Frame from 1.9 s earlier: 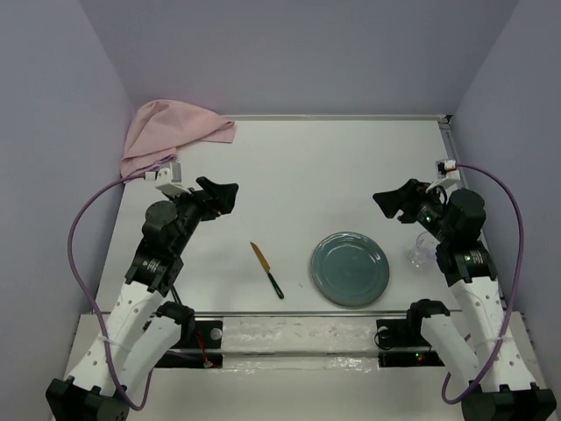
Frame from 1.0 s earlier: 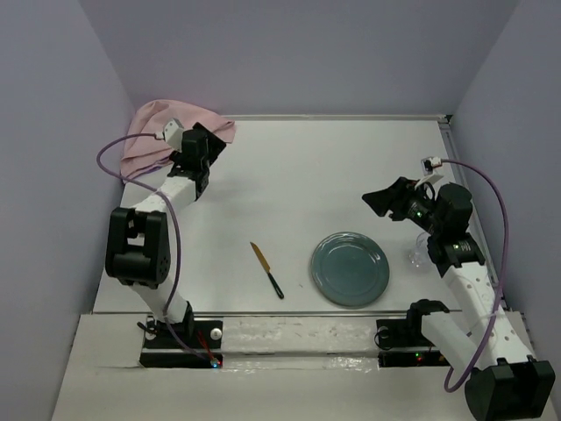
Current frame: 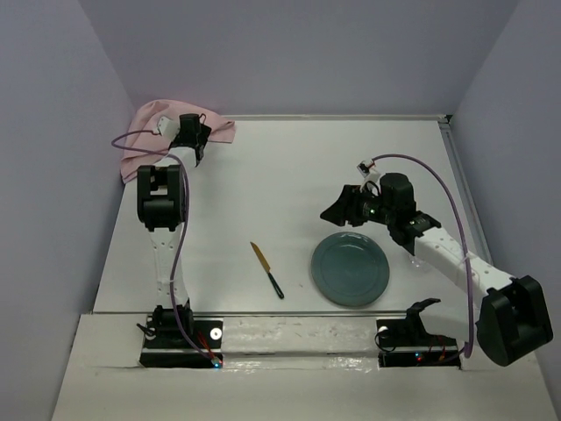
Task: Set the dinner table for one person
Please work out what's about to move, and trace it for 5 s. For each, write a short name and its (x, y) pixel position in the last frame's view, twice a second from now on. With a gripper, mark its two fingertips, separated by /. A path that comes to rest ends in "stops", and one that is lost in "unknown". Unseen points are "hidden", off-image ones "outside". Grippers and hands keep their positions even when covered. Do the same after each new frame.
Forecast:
pink cloth placemat: (171, 133) (171, 133) (181, 137) (229, 155) (239, 160) stops
robot's left gripper: (196, 149)/(204, 131) (192, 140)/(196, 133) (212, 135)/(212, 135) (287, 160)/(287, 160) (241, 195)/(256, 185) (203, 218)/(211, 209) (204, 209)/(209, 204) (207, 203)/(207, 203) (204, 180)/(204, 180) (203, 165)/(203, 165) (203, 163)/(203, 163)
robot's right gripper: (320, 215)/(330, 214) (316, 212)/(327, 211) (318, 200)/(332, 199) (336, 180)/(344, 180) (338, 185)/(349, 185) (336, 191)/(344, 191) (334, 191)/(342, 191) (329, 196)/(343, 196) (309, 205)/(320, 204) (288, 200)/(303, 199) (301, 197)/(301, 197)

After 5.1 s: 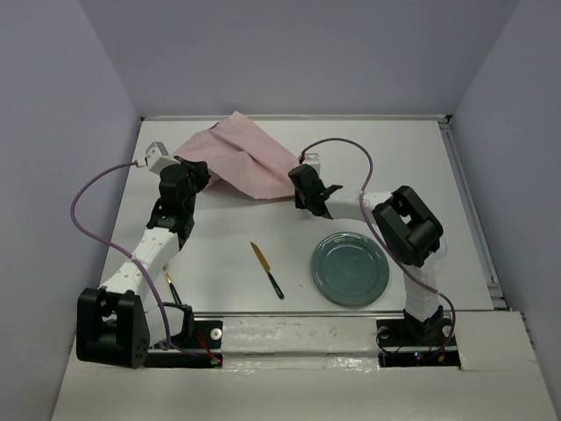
pink cloth placemat: (240, 158) (259, 160) (277, 160) (286, 143) (289, 103) (288, 168) (288, 175) stops
robot's left gripper: (203, 162)/(203, 162) (189, 122)/(189, 122) (157, 91)/(157, 91) (177, 71)/(177, 71) (182, 105)/(182, 105) (199, 191)/(199, 191) (200, 212)/(200, 211) (188, 212)/(196, 198) (212, 218)/(223, 205) (198, 224)/(208, 210) (200, 226)/(212, 213)
robot's right gripper: (304, 198)/(304, 198) (352, 158)/(352, 158) (402, 120)/(402, 120) (400, 73)/(400, 73) (405, 93)/(405, 93) (376, 192)/(376, 192) (375, 211)/(377, 212) (373, 208)/(381, 211) (364, 212)/(364, 212) (365, 213)/(366, 214) (347, 213)/(359, 215)

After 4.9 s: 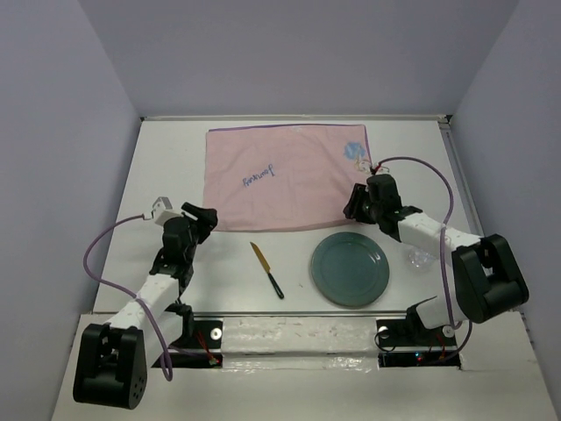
pink cloth placemat: (288, 177) (288, 177) (288, 177) (288, 177) (288, 177) (290, 182) (292, 186) stops
robot's left gripper: (201, 222)/(213, 210) (201, 236)/(214, 223) (203, 229)/(209, 222) (204, 225)/(204, 225) (203, 218)/(203, 218) (202, 224)/(202, 224) (198, 230)/(200, 228) (191, 226)/(202, 214) (219, 199)/(230, 195) (298, 254)/(311, 255) (313, 260)/(326, 261)
robot's right gripper: (346, 210)/(356, 212) (352, 212)/(363, 214) (364, 208)/(374, 211) (381, 207)/(390, 211) (380, 218)/(382, 219) (390, 218)/(390, 218) (392, 230)/(393, 231) (371, 212)/(384, 218) (349, 234)/(357, 235) (356, 210)/(366, 210) (358, 215)/(368, 215)

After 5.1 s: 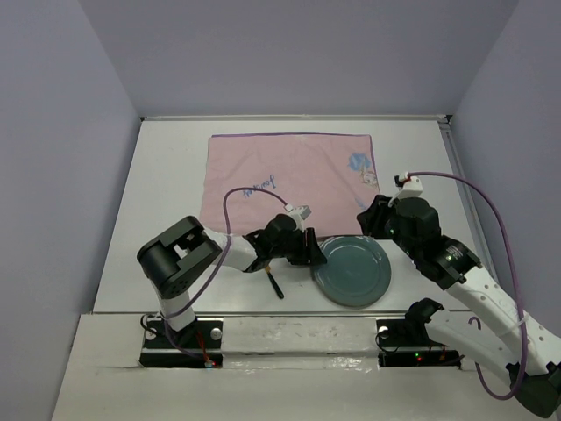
teal plate: (352, 270) (352, 275) (334, 251) (314, 214) (302, 196) (293, 184) stops
clear drinking glass: hidden hidden hidden hidden hidden hidden hidden hidden (425, 251) (421, 229) (387, 178)
robot's left gripper: (318, 260)/(327, 260) (320, 266)/(320, 266) (310, 248)/(310, 248) (281, 190)/(281, 190) (268, 179)/(268, 179) (265, 185)/(267, 183) (249, 190)/(263, 177) (255, 178)/(280, 178) (238, 194)/(267, 207) (234, 198)/(263, 212) (224, 193)/(254, 204)
robot's right gripper: (358, 215)/(368, 215) (358, 220)/(368, 220) (353, 219)/(365, 219) (350, 216)/(363, 215) (348, 216)/(361, 215) (345, 218)/(357, 217) (353, 215)/(366, 216) (388, 225)/(403, 233) (416, 233)/(429, 243) (427, 234)/(427, 234) (370, 142)/(370, 142)

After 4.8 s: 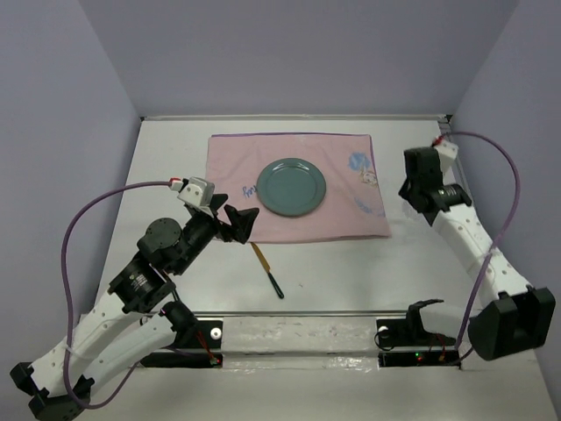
clear drinking glass: (415, 203) (354, 149) (358, 147) stops
gold knife with dark handle: (267, 270) (267, 270) (267, 270) (267, 270) (267, 270) (267, 270) (269, 261) (298, 197) (336, 185) (342, 185) (341, 186)
robot's left gripper: (229, 195)/(258, 208) (222, 192)/(252, 203) (220, 191)/(250, 200) (205, 188)/(237, 192) (175, 188)/(209, 183) (171, 188)/(204, 182) (172, 188)/(205, 183) (167, 189)/(199, 186) (169, 190)/(201, 189) (172, 189)/(204, 186) (173, 188)/(205, 183)
robot's right gripper: (413, 188)/(413, 188) (346, 136)/(346, 136) (349, 132)/(349, 132) (340, 141)/(356, 138) (265, 236)/(277, 229) (267, 278)/(276, 273) (275, 286)/(275, 286) (308, 207)/(308, 207) (347, 193)/(347, 193) (344, 198)/(344, 198) (331, 193)/(348, 192)

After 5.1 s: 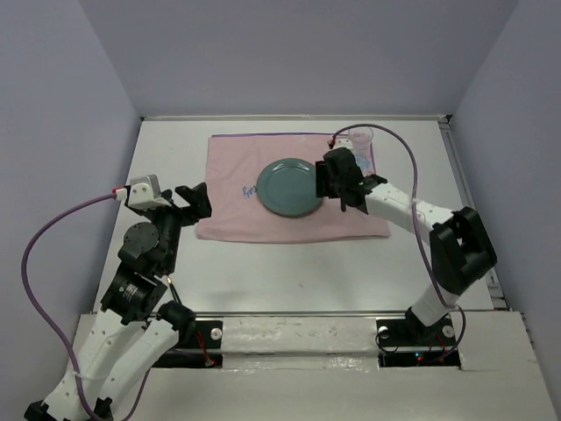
gold fork with dark handle: (169, 280) (169, 280) (169, 280) (169, 280) (172, 279) (178, 269) (193, 253) (220, 237) (231, 228) (232, 220) (237, 203)
robot's left gripper: (172, 189)/(204, 182) (169, 219)/(197, 204) (167, 245)/(188, 228) (155, 270)/(171, 257) (156, 272)/(168, 262) (171, 259)/(171, 259) (185, 234)/(185, 234) (218, 216)/(218, 216) (226, 206)/(226, 206) (222, 209)/(241, 197) (237, 214)/(250, 208)
robot's right gripper: (317, 188)/(334, 187) (297, 220)/(314, 215) (311, 221)/(326, 214) (314, 220)/(329, 215) (313, 221)/(328, 216) (312, 222)/(326, 217) (296, 234)/(311, 224) (241, 255)/(255, 239) (234, 257)/(245, 248) (236, 248)/(238, 247) (241, 235)/(242, 234)

